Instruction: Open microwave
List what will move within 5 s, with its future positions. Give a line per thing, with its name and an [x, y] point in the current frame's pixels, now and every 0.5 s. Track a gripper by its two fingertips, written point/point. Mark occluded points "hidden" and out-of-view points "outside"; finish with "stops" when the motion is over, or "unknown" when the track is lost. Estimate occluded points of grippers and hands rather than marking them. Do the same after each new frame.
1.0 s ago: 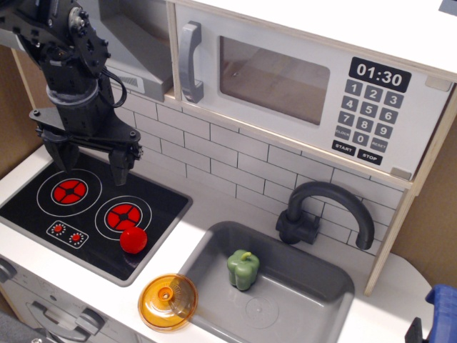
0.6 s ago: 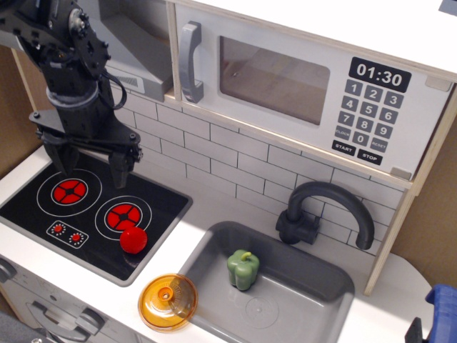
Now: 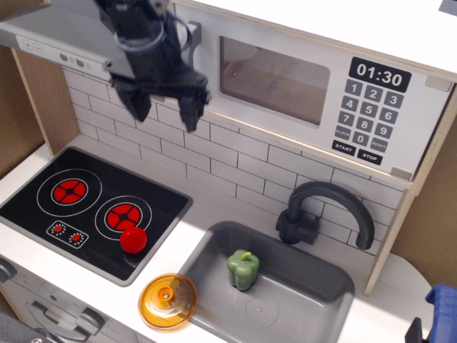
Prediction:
white microwave door: [303, 91] [303, 91] [303, 91] [302, 93] [298, 100] [296, 103] [296, 104] [295, 106] [293, 108] [298, 158] [316, 207]
black robot gripper: [141, 121]/[191, 131] [158, 93]/[209, 103] [159, 81]/[208, 91] [170, 86]/[195, 92] [160, 103]/[179, 109] [99, 125]/[139, 138] [56, 96]/[109, 102] [91, 97]/[142, 103] [125, 97]/[176, 104] [153, 158]/[206, 168] [199, 204]/[253, 216]

